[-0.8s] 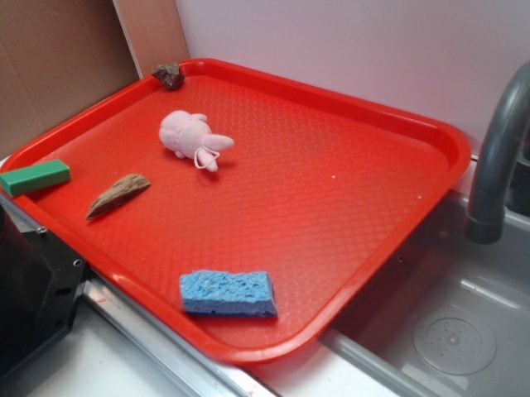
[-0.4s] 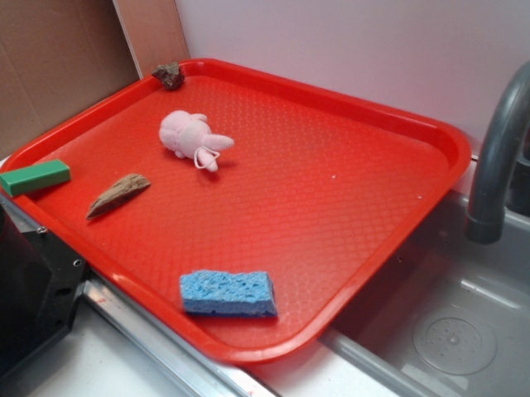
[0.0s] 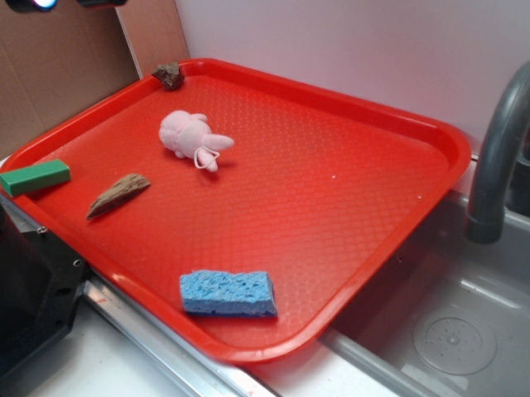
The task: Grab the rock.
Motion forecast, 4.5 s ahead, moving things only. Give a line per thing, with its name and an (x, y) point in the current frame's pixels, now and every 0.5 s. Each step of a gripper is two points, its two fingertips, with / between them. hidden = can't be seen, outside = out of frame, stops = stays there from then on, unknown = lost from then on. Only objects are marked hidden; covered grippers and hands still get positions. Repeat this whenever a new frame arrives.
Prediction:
dark brown rock: (169, 76) (169, 76) (169, 76) (169, 76) (169, 76) (169, 76) (169, 76) (168, 65) (145, 33) (137, 17)
robot's right gripper: (45, 9)/(105, 3) (94, 70)/(152, 57) (99, 68)/(156, 55) (154, 90)/(204, 74) (149, 79)/(198, 64) (143, 77)/(191, 62) (153, 82)/(199, 68) (160, 78)/(186, 69) (134, 50)/(164, 39) (127, 29)/(162, 13)

